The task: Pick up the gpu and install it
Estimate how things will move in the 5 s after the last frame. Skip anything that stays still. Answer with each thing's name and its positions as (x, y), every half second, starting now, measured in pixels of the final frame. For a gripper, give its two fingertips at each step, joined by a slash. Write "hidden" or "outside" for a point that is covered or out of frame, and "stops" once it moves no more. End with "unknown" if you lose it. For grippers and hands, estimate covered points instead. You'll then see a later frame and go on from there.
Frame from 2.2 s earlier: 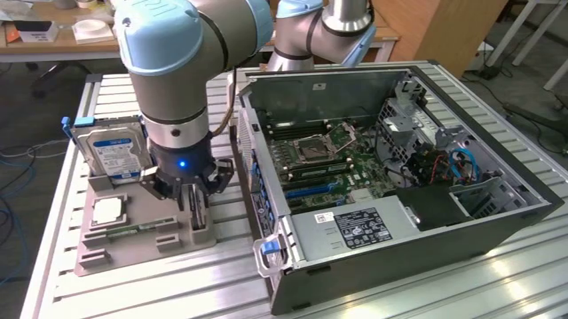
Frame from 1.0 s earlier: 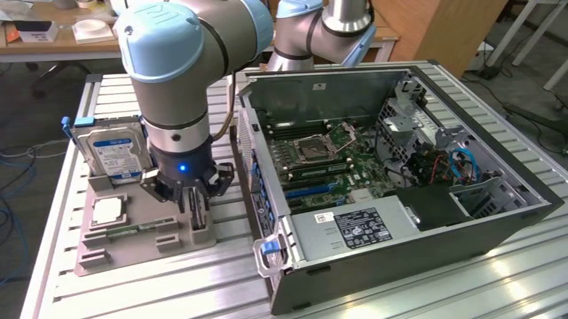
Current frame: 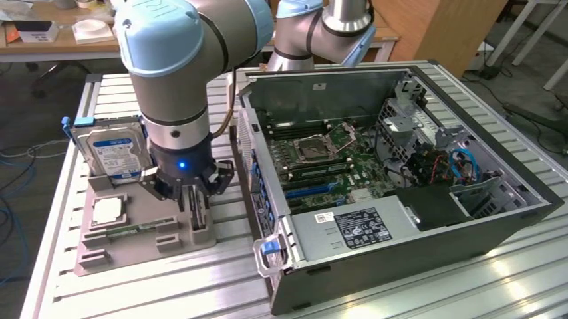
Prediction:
gripper: (206, 207)/(184, 209) (206, 205)/(184, 208) (206, 204)/(183, 207) (206, 201)/(183, 203) (204, 192)/(182, 194) (204, 189)/(182, 191) (204, 187)/(182, 190) (203, 187)/(181, 189) (202, 188)/(180, 190) stops

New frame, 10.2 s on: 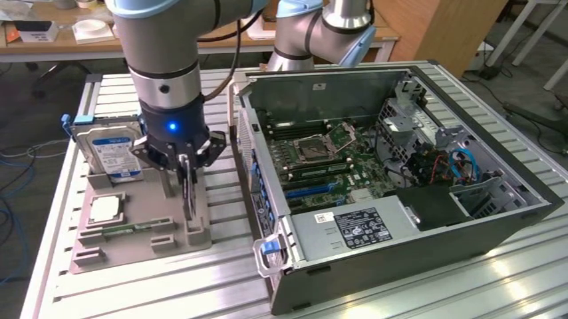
graphics card: (188, 185) (188, 182) (187, 179) (187, 177) (187, 175) (186, 170) (185, 165) (185, 160) (184, 155) (183, 149) (181, 143)
gripper: (194, 181)/(183, 182) (193, 178)/(183, 179) (193, 175)/(182, 176) (192, 174)/(182, 175) (192, 172)/(181, 174) (192, 167)/(181, 168) (191, 162)/(179, 163) (190, 158)/(179, 159) (189, 154)/(178, 156) (188, 149)/(176, 150) (187, 142)/(175, 143)

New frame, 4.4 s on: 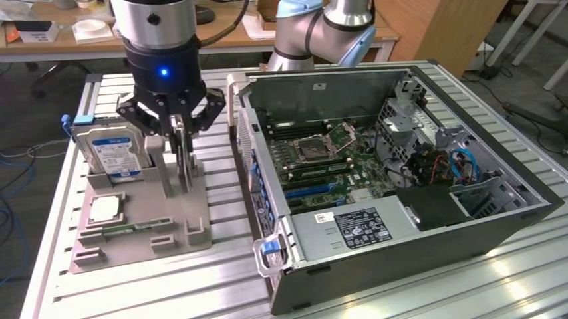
graphics card: (183, 151) (182, 144) (180, 138) (179, 132) (178, 127) (177, 122) (176, 116) (175, 111) (173, 105) stops
gripper: (188, 150)/(177, 151) (187, 143)/(175, 144) (186, 137)/(174, 138) (185, 131)/(173, 133) (184, 127)/(172, 128) (183, 123)/(171, 124) (183, 118)/(170, 119) (182, 113)/(168, 114) (181, 106)/(167, 107) stops

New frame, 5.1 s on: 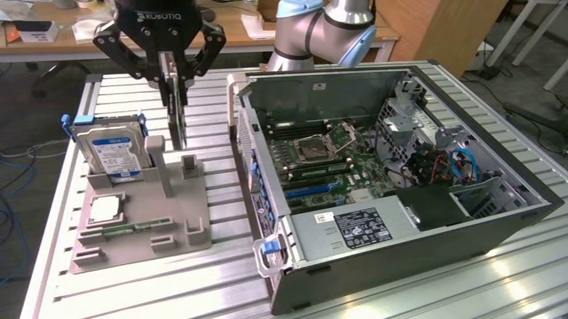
graphics card: (176, 102) (186, 101) (196, 100) (204, 100) (212, 99) (220, 99) (226, 98) (232, 97) (238, 97) (245, 97) (252, 97)
gripper: (184, 105)/(170, 106) (194, 104)/(181, 105) (203, 103)/(190, 104) (211, 102)/(198, 103) (217, 102)/(205, 103) (224, 101)/(211, 102) (229, 101)/(216, 102) (234, 100)/(222, 101) (241, 100)/(228, 101) (247, 99)/(235, 100) (253, 99)/(241, 99)

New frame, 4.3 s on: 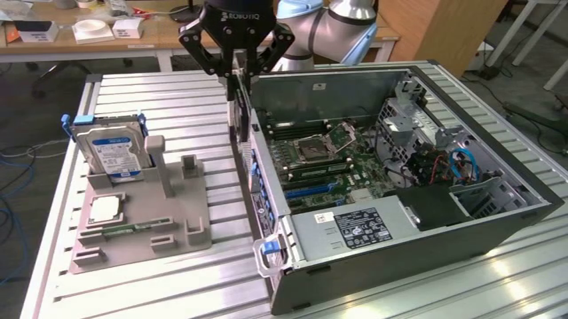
graphics card: (242, 97) (249, 97) (256, 97) (263, 97) (270, 97) (276, 97) (283, 97) (289, 97) (294, 97) (298, 97) (301, 97)
gripper: (244, 100)/(232, 100) (250, 99)/(238, 100) (257, 98)/(245, 99) (264, 98)/(253, 99) (271, 97)/(260, 98) (278, 97)/(267, 97) (285, 96)/(274, 97) (290, 95)/(279, 96) (293, 95)/(282, 96) (297, 95)/(286, 96) (300, 95)/(289, 95)

